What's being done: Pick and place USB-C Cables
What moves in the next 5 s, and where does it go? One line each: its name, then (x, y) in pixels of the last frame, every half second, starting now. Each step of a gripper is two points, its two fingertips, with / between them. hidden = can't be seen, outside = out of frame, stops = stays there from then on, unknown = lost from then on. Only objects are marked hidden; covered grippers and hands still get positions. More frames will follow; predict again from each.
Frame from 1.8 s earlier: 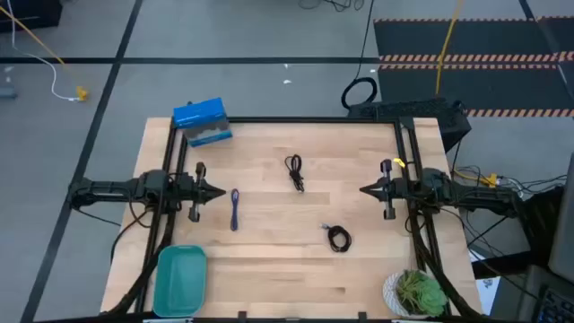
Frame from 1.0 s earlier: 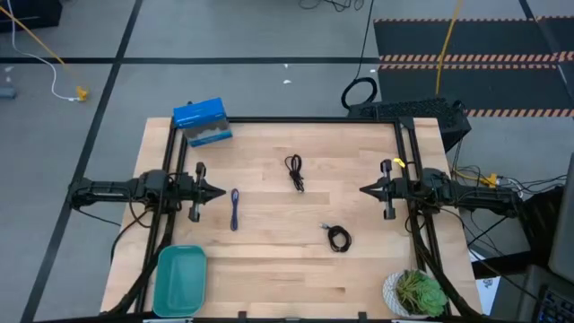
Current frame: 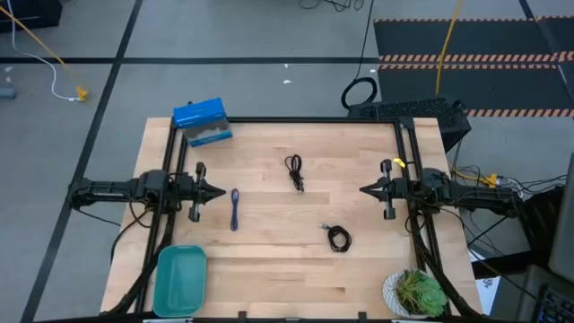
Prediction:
robot's left gripper: (225, 193)/(225, 194) (225, 193)/(225, 194) (225, 193)/(225, 194) (225, 193)/(225, 194) (225, 193)/(225, 194) (225, 193)/(225, 194) (219, 186)/(219, 187) (205, 170)/(205, 170) (195, 146)/(194, 147) (201, 146)/(201, 146) (212, 148)/(212, 149)
robot's right gripper: (359, 191)/(359, 191) (361, 189)/(361, 189) (366, 182)/(366, 182) (372, 166)/(372, 166) (378, 144)/(378, 144) (379, 140)/(379, 140) (379, 140)/(379, 140) (368, 142)/(368, 142) (365, 143)/(365, 143) (364, 144)/(364, 144) (352, 156)/(352, 156)

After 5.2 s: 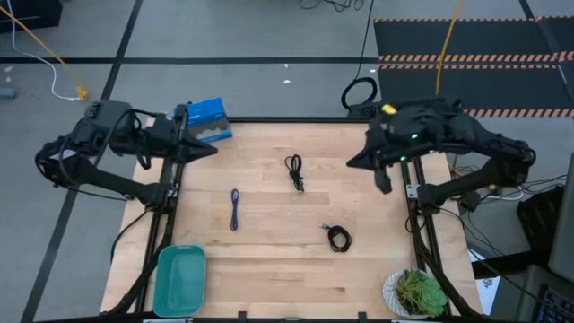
black round coiled cable: (338, 239) (338, 239) (338, 239) (338, 239) (338, 239) (338, 239) (338, 237) (340, 235) (338, 233) (339, 222) (339, 209)
robot's left gripper: (218, 150)/(218, 151) (234, 160)/(234, 161) (241, 177)/(241, 178) (244, 187)/(244, 187) (250, 189)/(249, 190) (252, 191)/(252, 191) (253, 191)/(253, 192) (253, 191)/(253, 192) (254, 198)/(253, 198) (257, 208)/(256, 209) (266, 207)/(265, 207)
robot's right gripper: (347, 165)/(347, 165) (347, 210)/(347, 210) (348, 238)/(348, 236) (345, 251)/(344, 244) (346, 253)/(344, 246) (345, 252)/(344, 245) (344, 251)/(341, 241) (346, 248)/(343, 241) (342, 246)/(341, 244) (344, 240)/(343, 238) (343, 225)/(343, 223)

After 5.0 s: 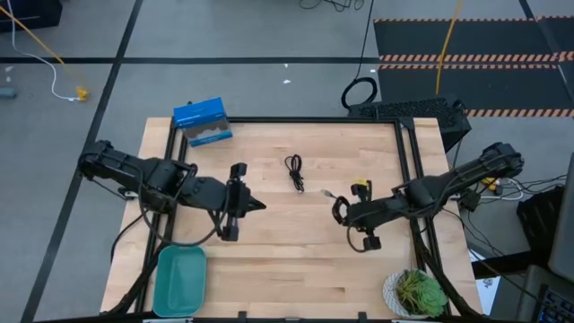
black round coiled cable: (339, 209) (331, 202) (323, 195) (317, 191) (313, 197) (311, 207) (312, 213) (314, 217) (315, 220) stops
robot's left gripper: (266, 207)/(265, 207) (276, 215)/(276, 215) (284, 203)/(284, 203) (288, 206)/(288, 215) (303, 206)/(303, 224) (313, 210)/(310, 227) (314, 213)/(309, 226) (320, 217)/(313, 229) (319, 221)/(315, 228) stops
robot's right gripper: (343, 225)/(343, 223) (324, 221)/(324, 218) (318, 204)/(318, 202) (318, 206)/(318, 203) (313, 215)/(313, 213) (312, 222)/(311, 220) (314, 228)/(314, 226) (316, 231)/(316, 229) (317, 233)/(317, 231) stops

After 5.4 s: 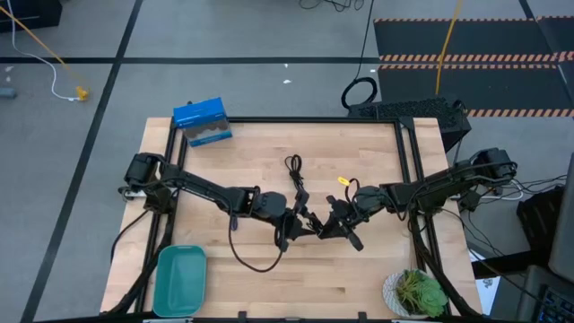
black round coiled cable: (314, 223) (314, 226) (316, 229) (310, 233) (289, 239) (253, 241) (216, 244) hidden hidden hidden hidden
robot's left gripper: (320, 224)/(315, 234) (318, 229)/(317, 233) (319, 229)/(317, 233) (315, 235)/(313, 239) (293, 237)/(291, 241) (255, 237)/(253, 242) (218, 238)/(217, 242) (183, 247)/(184, 252) (180, 261)/(181, 266) (188, 275)/(188, 279) (193, 287)/(192, 291)
robot's right gripper: (319, 236)/(318, 234) (319, 236)/(318, 234) (320, 237)/(317, 231) (328, 239)/(322, 225) (339, 233)/(332, 217) (345, 229)/(338, 211) stops

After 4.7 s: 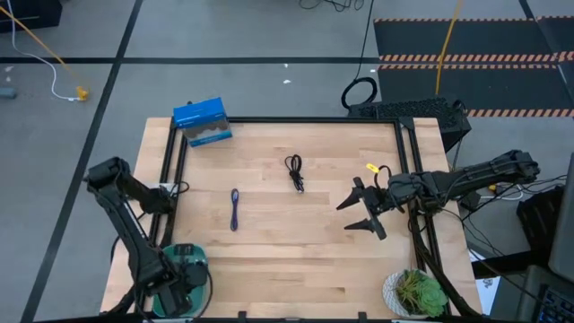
robot's left gripper: (191, 279)/(190, 283) (189, 286)/(188, 291) (188, 272)/(186, 282) (190, 261)/(188, 276) (186, 257)/(186, 265) (190, 232)/(191, 236) (204, 214)/(206, 216) (216, 191)/(218, 193) (225, 195)/(227, 196) (230, 199)/(238, 204) (229, 201)/(239, 208)

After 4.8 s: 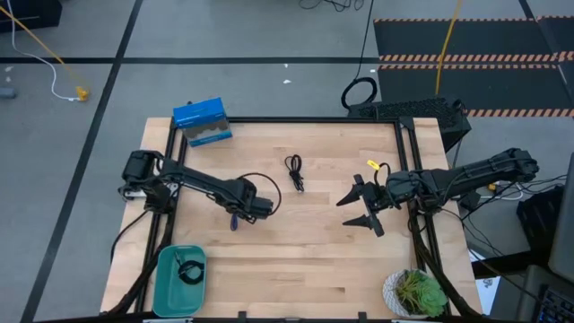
blue bundled cable: (234, 209) (235, 209) (236, 210) (237, 210) (223, 210) (208, 210) (203, 213) (199, 216) (190, 231) (177, 247) (175, 263)
robot's left gripper: (227, 200)/(238, 207) (230, 206)/(238, 211) (236, 209)/(239, 211) (237, 210)/(239, 211) (238, 212)/(238, 213) (209, 209)/(209, 210) (200, 211)/(200, 212) (197, 217)/(197, 219) (188, 230)/(188, 232) (180, 245)/(179, 247) (176, 255)/(174, 256)

